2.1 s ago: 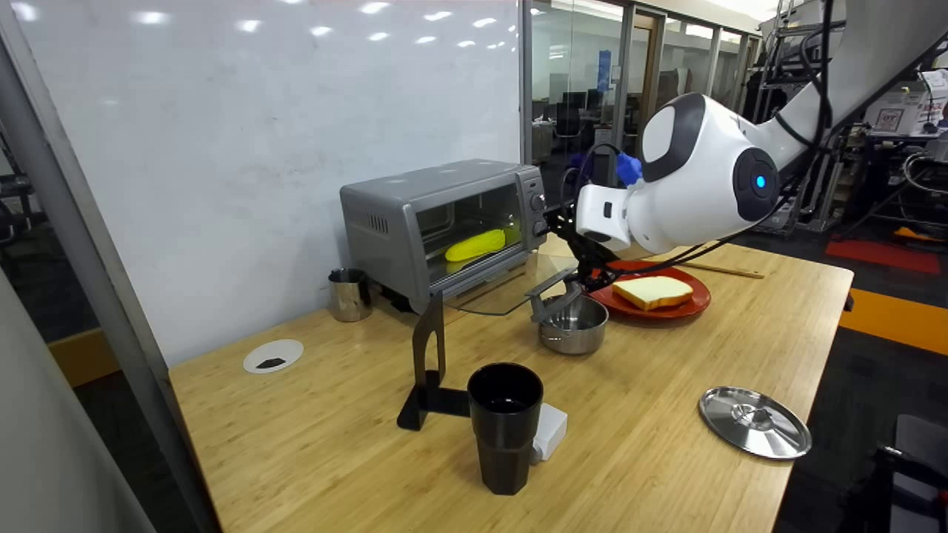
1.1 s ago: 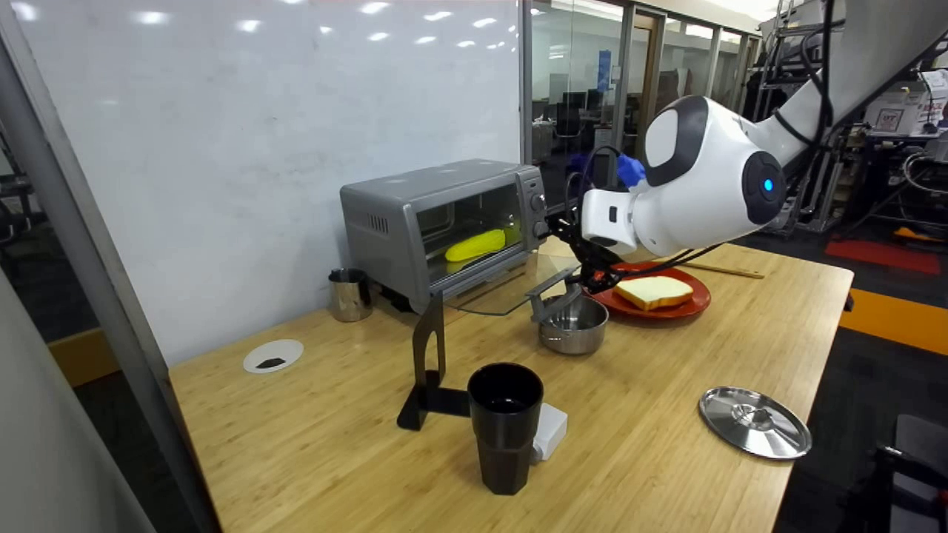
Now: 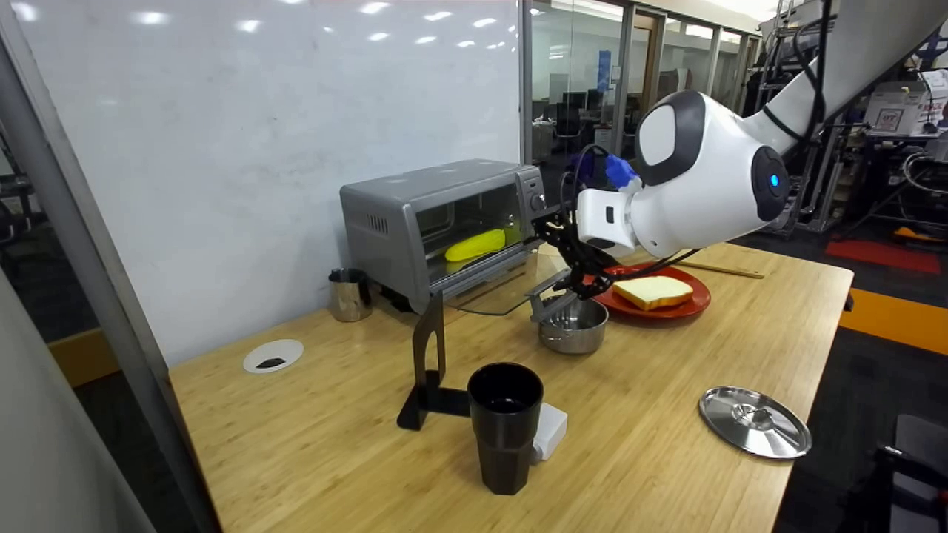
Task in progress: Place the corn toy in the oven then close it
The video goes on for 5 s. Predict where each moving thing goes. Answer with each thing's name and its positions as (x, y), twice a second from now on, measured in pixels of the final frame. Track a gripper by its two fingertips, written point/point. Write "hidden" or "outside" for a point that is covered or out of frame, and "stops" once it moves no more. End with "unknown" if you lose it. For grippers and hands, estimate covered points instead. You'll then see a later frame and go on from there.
glass oven door: (512, 283) (512, 283) (512, 282) (511, 280) (510, 276) (509, 272) (506, 267) (503, 263) (500, 260) stops
gripper: (528, 246)/(556, 287) (532, 253)/(560, 292) (518, 250)/(547, 287) (520, 247)/(549, 282) (518, 239)/(547, 275) (520, 225)/(546, 263) (520, 219)/(544, 259) (520, 208)/(541, 248) (520, 204)/(539, 245) stops

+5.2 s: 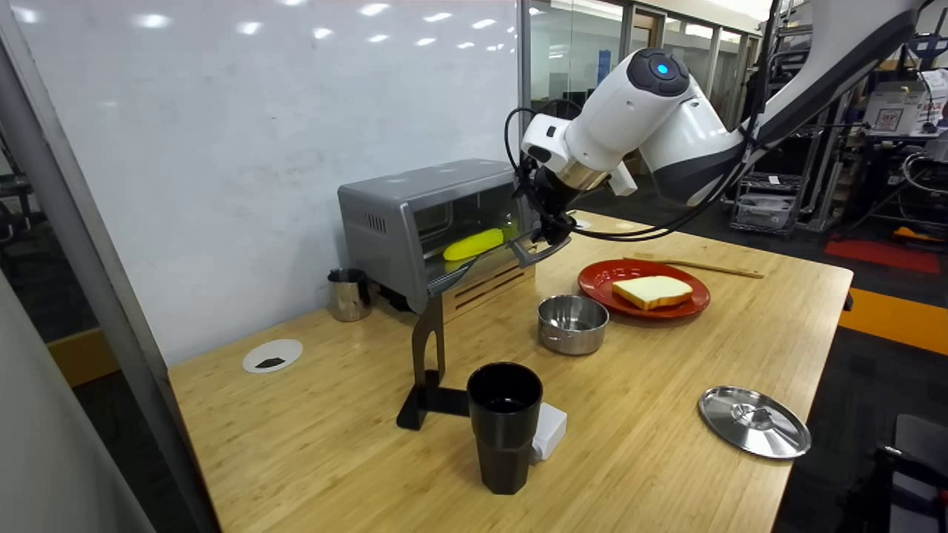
glass oven door: (496, 253) (493, 249) (491, 245) (488, 241) (485, 238) (481, 234) (472, 227) stops
gripper: (516, 199)/(535, 239) (509, 196)/(532, 234) (506, 194)/(530, 230) (504, 192)/(528, 228) (502, 190)/(526, 226) (492, 176)/(517, 211) (454, 127)/(475, 168) (451, 121)/(468, 163) (473, 129)/(484, 169) (531, 156)/(542, 198) (580, 186)/(586, 228)

